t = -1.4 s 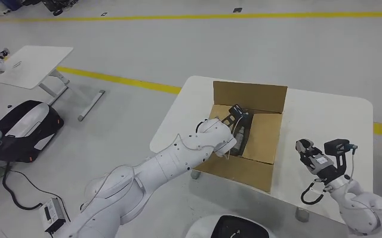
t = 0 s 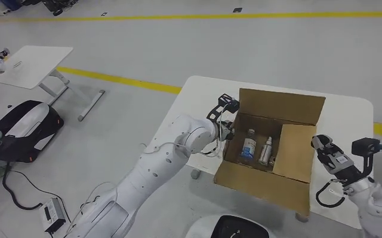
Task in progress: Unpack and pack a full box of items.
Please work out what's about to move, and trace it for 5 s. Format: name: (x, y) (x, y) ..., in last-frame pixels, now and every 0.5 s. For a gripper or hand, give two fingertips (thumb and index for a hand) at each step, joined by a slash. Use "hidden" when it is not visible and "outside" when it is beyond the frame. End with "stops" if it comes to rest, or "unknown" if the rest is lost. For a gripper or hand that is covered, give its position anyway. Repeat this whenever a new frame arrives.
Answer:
cardboard box: (270, 149) (269, 149) (268, 149) (266, 148) (262, 147) (257, 145) (254, 145) stops
clear water bottle with blue label: (248, 146) (246, 146) (244, 145) (242, 145) (239, 144) (235, 144) stops
small white spray bottle: (266, 152) (264, 152) (263, 151) (261, 151) (257, 150) (252, 149) stops
round metal flange: (275, 161) (274, 161) (273, 162) (272, 162) hidden hidden hidden hidden (260, 158) stops
robot's left gripper: (232, 129)/(233, 130) (202, 111)/(227, 127) (190, 110)/(217, 127) (193, 102)/(222, 119) (211, 104)/(241, 127) (236, 113)/(264, 142) (260, 142)/(281, 167) (256, 138)/(283, 159) (249, 138)/(279, 149) (253, 143)/(281, 149) (254, 148)/(281, 152)
robot's right gripper: (311, 137)/(312, 137) (301, 142)/(301, 142) (300, 143)/(300, 143) (317, 135)/(318, 135) (317, 146)/(317, 146) (294, 145)/(295, 145) (320, 142)/(320, 142) (332, 146)/(332, 146) (321, 149)/(322, 149) (298, 147)/(299, 147) (294, 148)/(294, 148)

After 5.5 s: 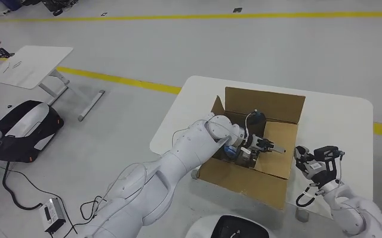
robot's left gripper: (262, 151)/(287, 152) (270, 144)/(293, 141) (286, 147)/(312, 148) (301, 154)/(337, 164) (295, 153)/(331, 166) (284, 131)/(316, 138) (252, 116)/(280, 117) (244, 114)/(271, 116) stops
robot's right gripper: (292, 148)/(292, 148) (296, 146)/(296, 146) (337, 142)/(337, 142) outside outside (368, 146)/outside (315, 143)/(338, 135) (288, 138)/(322, 130) (296, 143)/(331, 138) (315, 149)/(320, 149) (316, 149)/(318, 149)

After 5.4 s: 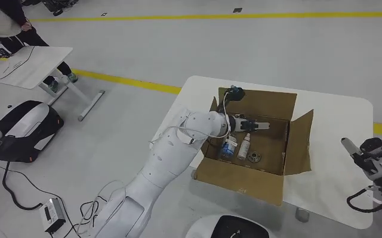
cardboard box: (251, 143) (250, 142) (249, 141) (248, 140) (248, 139) (247, 138) stops
clear water bottle with blue label: (229, 146) (228, 145) (227, 144) (226, 143) (225, 142) (225, 141) (224, 140) (224, 140) (224, 141) (225, 139) (228, 135)
small white spray bottle: (244, 147) (244, 147) (243, 145) (242, 144) (242, 142) (241, 141) (240, 140) stops
round metal flange: (254, 156) (254, 156) (253, 155) (252, 154) (251, 153) (250, 152) (249, 151) stops
robot's left gripper: (242, 121)/(271, 127) (228, 126)/(259, 138) (226, 125)/(256, 138) (226, 125)/(256, 138) (224, 125)/(254, 137) (212, 133)/(242, 142) (209, 136)/(238, 143) (209, 133)/(238, 141) (209, 133)/(232, 142) (215, 138)/(229, 143) (223, 131)/(237, 136)
robot's right gripper: (340, 141)/(369, 141) (339, 146)/(377, 141) (350, 141)/(351, 141) (351, 141)/(351, 141) (351, 141)/(351, 141) (351, 141)/(351, 141) (351, 141)/(351, 141) (350, 141)/(352, 141) (349, 142)/(352, 141) (339, 144)/(364, 141) (329, 151)/(369, 142)

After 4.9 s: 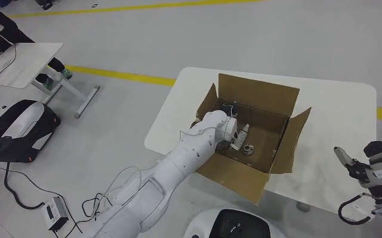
cardboard box: (247, 136) (247, 136) (247, 136) (247, 135) (251, 134) (268, 134) (273, 134) (277, 135) (279, 135) stops
clear water bottle with blue label: (227, 137) (235, 126) (230, 122) (228, 120) (231, 119) (236, 115) (221, 116) (206, 117) (200, 125) (204, 137) (205, 142)
small white spray bottle: (241, 137) (241, 137) (241, 137) (240, 137) (242, 137) (257, 139) (261, 139) (264, 140) (266, 140) stops
round metal flange: (248, 149) (248, 149) (248, 149) (248, 149) (252, 147) (267, 148) (271, 149) (274, 149) (276, 149) stops
robot's left gripper: (221, 132)/(235, 137) (224, 129)/(239, 136) (220, 126)/(235, 132) (217, 125)/(232, 130) (221, 125)/(236, 130) (228, 117)/(244, 123) (220, 101)/(237, 107) (189, 98)/(205, 101) (190, 123)/(204, 128) (194, 137)/(206, 144) (195, 138)/(208, 145)
robot's right gripper: (332, 150)/(373, 143) (309, 162)/(344, 147) (287, 172)/(313, 153) (277, 161)/(291, 155) (307, 149)/(307, 149) (336, 142)/(336, 142) (355, 142)/(355, 142) (353, 144)/(354, 144) (348, 145)/(348, 145) (355, 145)/(355, 145) (355, 145)/(359, 146)

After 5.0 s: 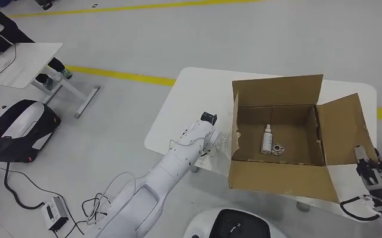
small white spray bottle: (267, 140) (267, 140) (267, 140) (267, 140) (267, 140) (267, 140) (267, 140) (267, 140) (267, 140) (267, 140) (264, 131)
robot's left gripper: (195, 138)/(208, 145) (192, 128)/(218, 142) (189, 119)/(219, 130) (187, 115)/(218, 124) stops
robot's right gripper: (355, 145)/(359, 146) (367, 143)/outside (320, 139)/(362, 124) (303, 118)/(304, 118) (293, 113)/(293, 113) (277, 119)/(277, 119) (273, 130)/(273, 130) (259, 134)/(277, 133) (255, 138)/(277, 137) (254, 140)/(275, 140) (258, 135)/(266, 135)

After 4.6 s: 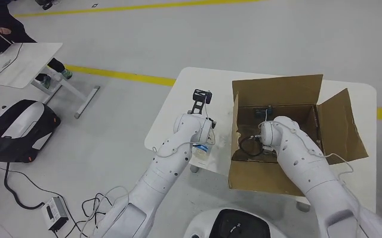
cardboard box: (281, 135) (278, 127) (276, 121) stops
small white spray bottle: (267, 140) (263, 129) (265, 125) (272, 131) (278, 114) (282, 108) (285, 106) (290, 103) (291, 110) hidden hidden
robot's right gripper: (255, 140)/(273, 140) (256, 130)/(264, 129) (258, 119)/(267, 119) (263, 129)/(272, 129) (271, 110)/(281, 110) (276, 111)/(286, 111) (283, 105)/(293, 105) (284, 104)/(294, 105) (297, 104)/(307, 104) (311, 124)/(311, 124) (288, 113)/(289, 113)

